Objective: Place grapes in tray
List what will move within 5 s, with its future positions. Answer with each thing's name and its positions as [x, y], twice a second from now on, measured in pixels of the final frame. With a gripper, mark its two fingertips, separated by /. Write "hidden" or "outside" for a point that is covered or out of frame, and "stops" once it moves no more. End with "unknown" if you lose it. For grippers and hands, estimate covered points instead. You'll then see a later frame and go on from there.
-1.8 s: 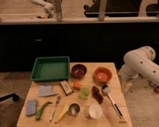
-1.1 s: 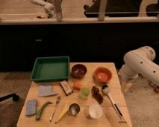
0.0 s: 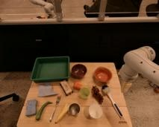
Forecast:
robot's right gripper: [123, 91]/[118, 73] [123, 91]/[118, 73] [123, 92]/[119, 74] [117, 94]/[114, 76] [112, 96]/[111, 78] [108, 96]/[111, 79] [104, 96]/[109, 81] [101, 98]/[106, 82] [101, 98]/[106, 83] [98, 99]/[105, 86] [94, 101]/[104, 89]

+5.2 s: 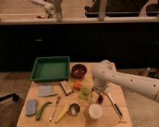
dark red grape bunch: [97, 95] [97, 95] [97, 95] [97, 95] [97, 95] [97, 94] [97, 94] [98, 93] [99, 91] [100, 88] [93, 84]
robot's right gripper: [93, 102]/[103, 90] [92, 102]/[102, 91] [92, 100]/[101, 90] [92, 99]/[101, 89] [93, 99]/[100, 91] [96, 96]/[98, 93] [97, 94]/[98, 94] [98, 93]/[98, 92] [98, 91]/[99, 91] [100, 88]/[100, 87] [93, 84]/[94, 83]

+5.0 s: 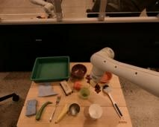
dark red grape bunch: [93, 84] [83, 82] [77, 81] [70, 81] [70, 81] [70, 81] [60, 77] [53, 74] [51, 73] [52, 72] [54, 70]
robot's right gripper: [93, 84]/[94, 83] [84, 82]/[84, 81] [76, 81]/[77, 80] [70, 81]/[71, 80] [71, 81]/[71, 80] [71, 80]/[71, 79] [60, 77]/[60, 76] [55, 75]/[55, 74] [52, 74]/[52, 73] [53, 72]/[53, 72] [55, 71]/[55, 70]

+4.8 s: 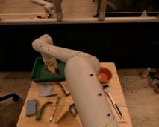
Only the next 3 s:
dark red grape bunch: [53, 70] [55, 70] [55, 71] [56, 72] hidden hidden hidden
robot's right gripper: [54, 71]/[54, 70] [56, 71]/[56, 71] [57, 74]/[57, 73] [57, 75]/[57, 74] [57, 77]/[58, 73] [56, 80]/[58, 70] [55, 80]/[58, 70]

